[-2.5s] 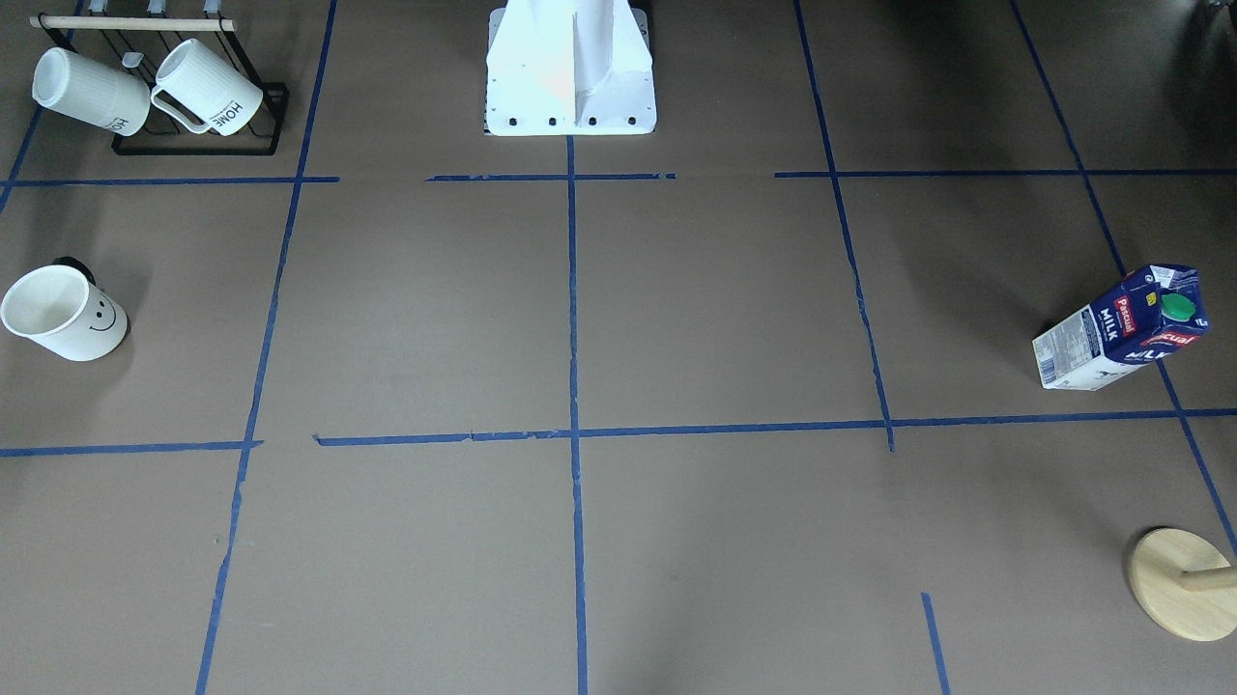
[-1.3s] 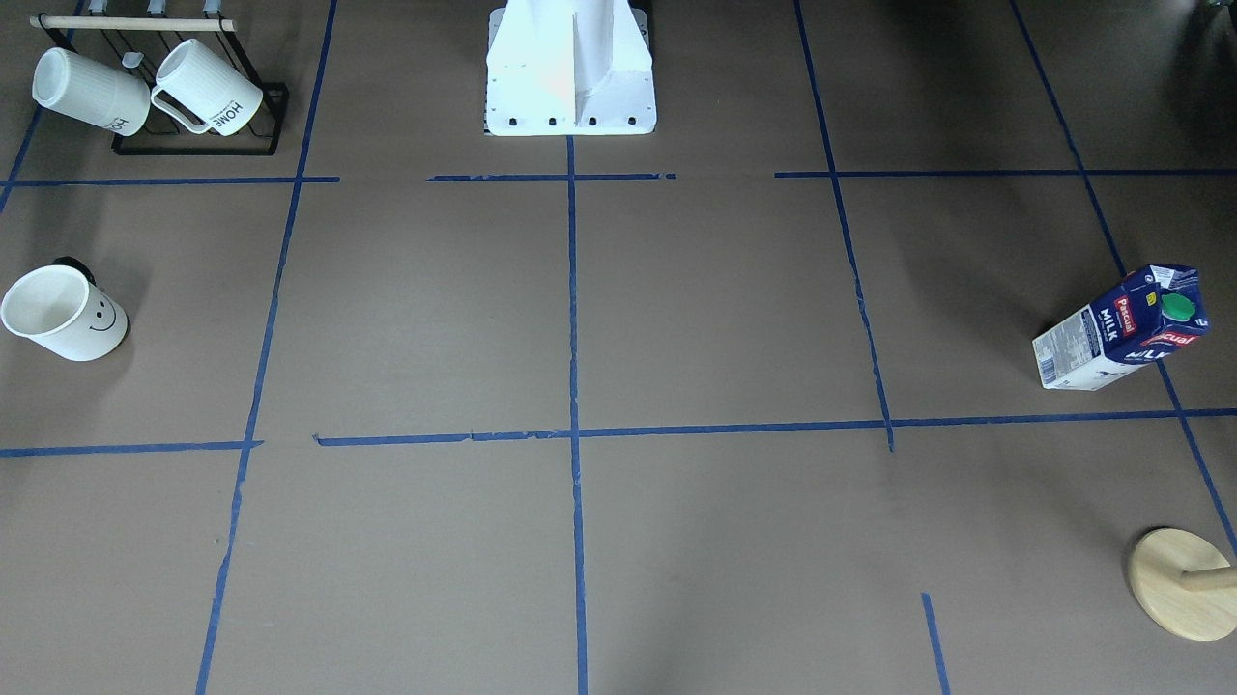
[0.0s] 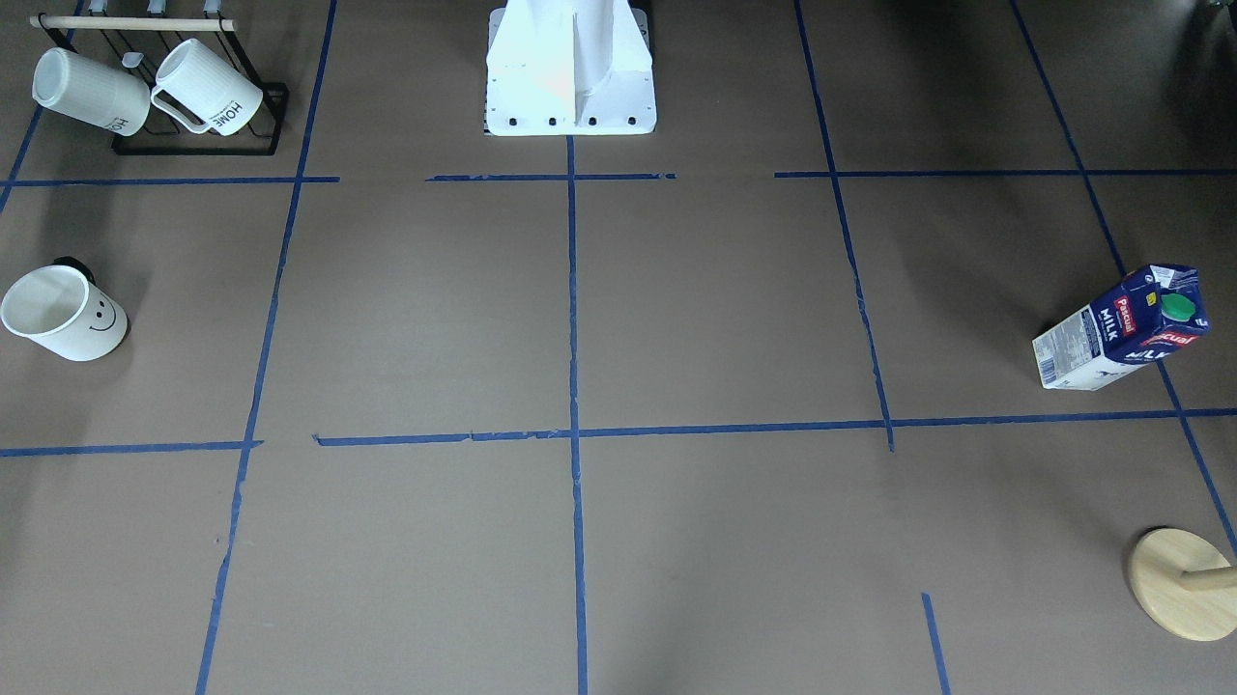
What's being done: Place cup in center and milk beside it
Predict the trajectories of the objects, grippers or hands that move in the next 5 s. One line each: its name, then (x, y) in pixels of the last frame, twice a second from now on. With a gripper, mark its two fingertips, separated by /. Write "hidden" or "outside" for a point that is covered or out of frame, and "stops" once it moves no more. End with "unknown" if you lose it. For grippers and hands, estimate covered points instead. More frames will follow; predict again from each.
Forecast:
white mug with black handle: (66, 313) (66, 313) (66, 313) (174, 325) (317, 342) (460, 359) (527, 361) stops
robot's left gripper: outside outside outside outside outside outside outside outside outside outside/(1205, 296) (1227, 315)/(1156, 309)
robot's right gripper: outside (59, 310)/outside (58, 316)/(15, 322) (64, 315)/(59, 317) (209, 328)/(204, 330) (439, 360)/(434, 360) (507, 361)/(503, 361) (521, 360)/(499, 358) (415, 332)/(346, 328) (294, 314)/(220, 316) (286, 316)/(212, 318)

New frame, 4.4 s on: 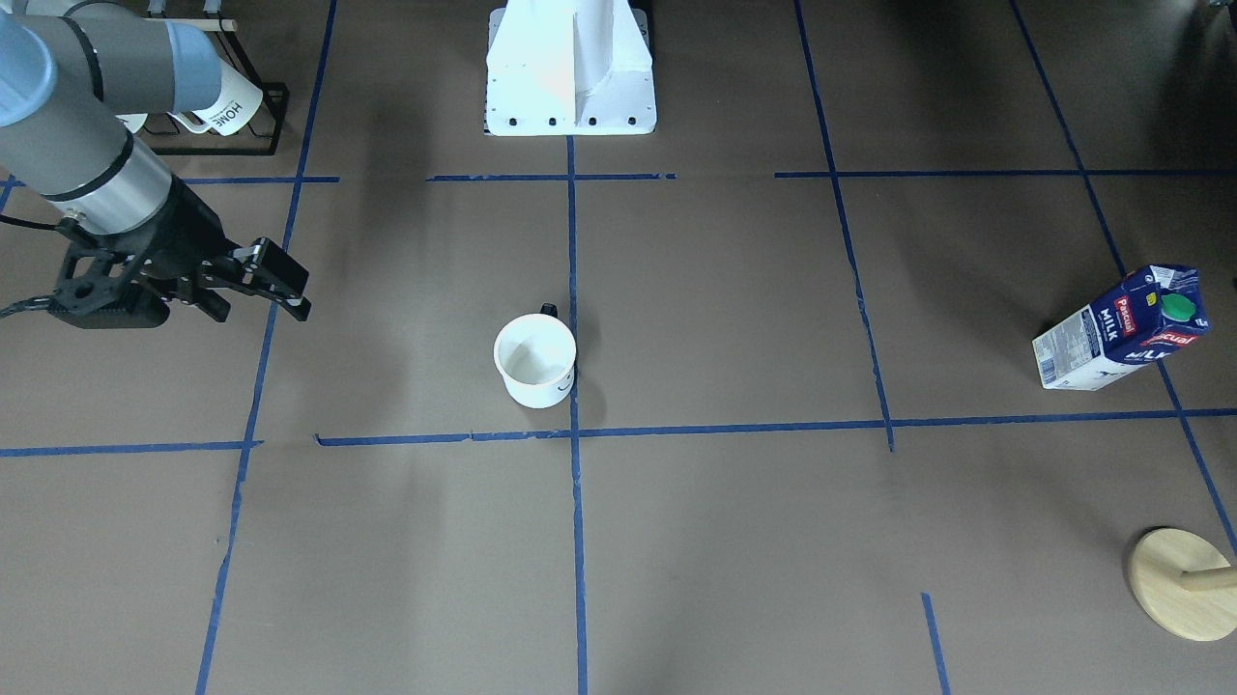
blue and white milk carton: (1121, 328) (1121, 328) (1120, 330) (1120, 331) (1110, 332) (985, 330) (851, 327) (703, 324) (617, 322) stops
robot's left gripper: outside outside/(1166, 307) (1212, 314)/(1142, 309) (1189, 314)/(1123, 307) (1163, 320)/(1123, 316) (1109, 325)/(1072, 320) (832, 288)/(796, 286) (657, 305)/(623, 305) (623, 300)/(589, 302) (620, 302)/(581, 303) (640, 296)/(561, 298)

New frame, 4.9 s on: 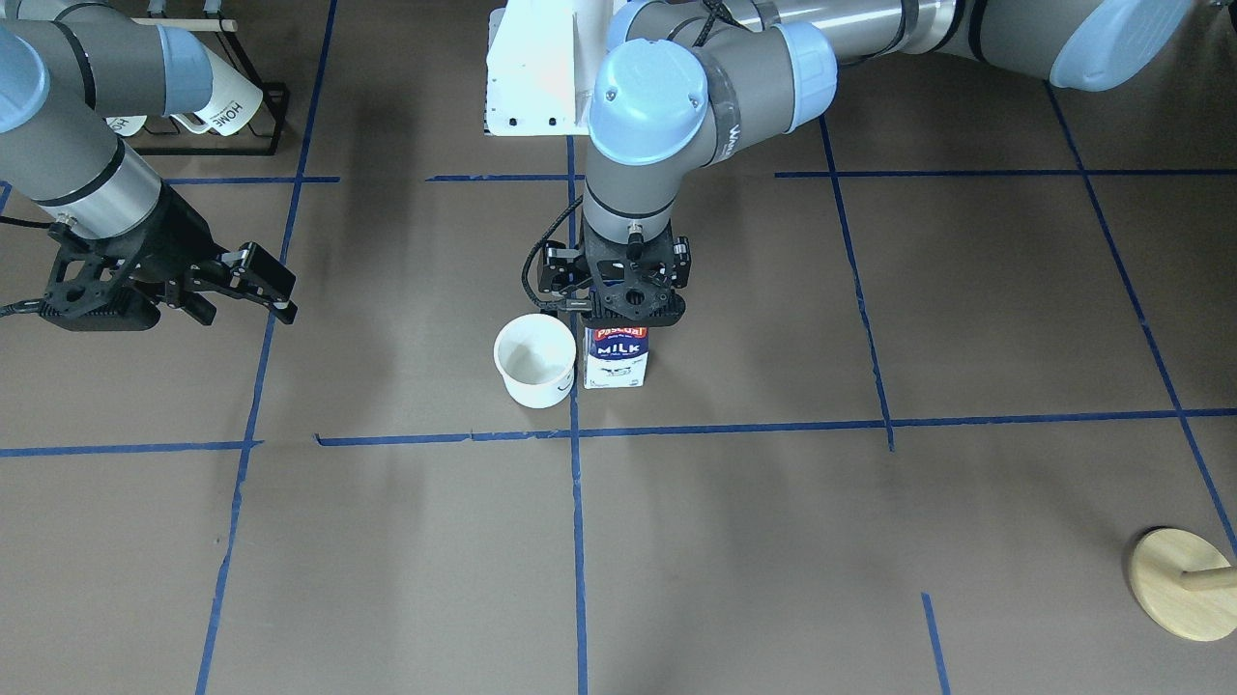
robot's left gripper: (640, 298)/(563, 300) (683, 277)/(595, 273) (832, 284)/(741, 275) (1222, 316)/(1123, 295) outside outside outside outside outside stops
robot's right gripper: (292, 317)/(218, 319) (290, 318)/(216, 319) (191, 329)/(114, 327) outside outside outside outside outside outside outside outside

